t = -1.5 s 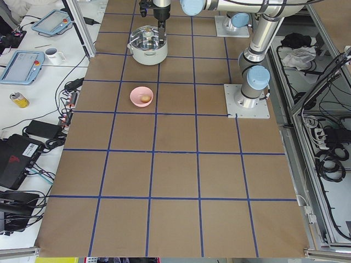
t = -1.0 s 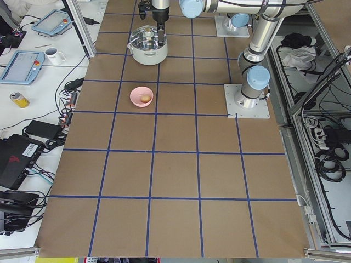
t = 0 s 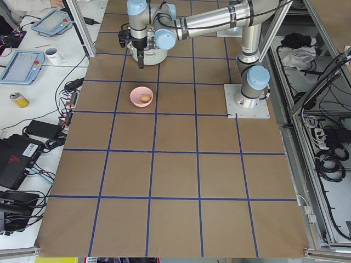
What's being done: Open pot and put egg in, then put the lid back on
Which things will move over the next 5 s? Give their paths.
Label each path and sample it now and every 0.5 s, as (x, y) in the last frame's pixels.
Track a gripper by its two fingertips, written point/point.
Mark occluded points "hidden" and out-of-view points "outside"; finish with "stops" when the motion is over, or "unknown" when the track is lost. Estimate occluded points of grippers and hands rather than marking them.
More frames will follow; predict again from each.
brown egg: (145, 99) (145, 99) (145, 99) (145, 99) (146, 99) (146, 99) (146, 95) (147, 89) (149, 67) (151, 45) (149, 38)
glass pot lid: (148, 38) (148, 38) (148, 38) (148, 38) (148, 38) (148, 38) (148, 26) (148, 11) hidden hidden hidden
robot's left gripper: (142, 68)/(142, 56) (139, 78)/(140, 66) (139, 93)/(141, 82) (139, 100)/(141, 89) (144, 103)/(146, 93) (145, 103)/(146, 95) (145, 102)/(146, 96) (145, 95)/(146, 90) (150, 71)/(149, 66) (153, 44)/(152, 39) (150, 39)/(149, 34)
robot's right gripper: (148, 10)/(149, 3) (146, 30)/(148, 23) (149, 37)/(151, 29) (148, 37)/(151, 29) (147, 37)/(149, 30) (148, 37)/(150, 33) (147, 29)/(148, 25) (147, 10)/(147, 6) outside outside outside

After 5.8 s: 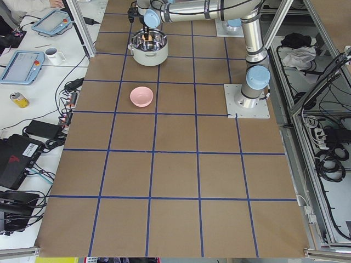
robot's left gripper: (148, 42)/(148, 37) (149, 45)/(149, 40) (148, 45)/(148, 40) (148, 46)/(148, 41) (149, 48)/(148, 43) (150, 49)/(149, 44) (150, 50)/(149, 44) (151, 51)/(149, 42) (149, 42)/(148, 32) (149, 35)/(150, 24) (157, 33)/(160, 22)
robot's right gripper: outside outside outside outside outside outside outside outside outside outside (151, 3)/outside

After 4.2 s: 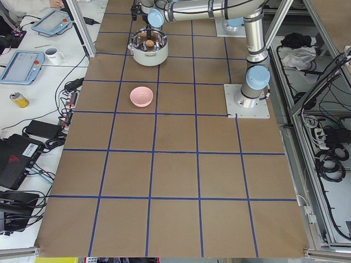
glass pot lid: hidden hidden (149, 21) (149, 29) (149, 37) stops
robot's left gripper: (149, 38)/(149, 27) (152, 33)/(154, 22) (162, 33)/(165, 23) (164, 33)/(168, 23) (160, 35)/(164, 25) (160, 35)/(164, 25) (160, 35)/(164, 24) (159, 30)/(164, 20) (163, 26)/(167, 17) (159, 28)/(163, 18) (153, 38)/(154, 27)
robot's right gripper: outside outside (151, 11)/(150, 7) (150, 27)/(150, 23) (150, 34)/(150, 30) (151, 36)/(151, 32) stops

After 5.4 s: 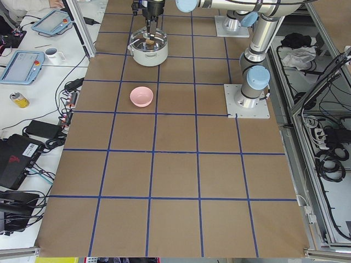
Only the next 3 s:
robot's right gripper: (149, 37)/(148, 33) (149, 36)/(148, 32) (148, 37)/(147, 33) (148, 32)/(147, 25) (147, 26)/(147, 19) (144, 19)/(145, 12) outside

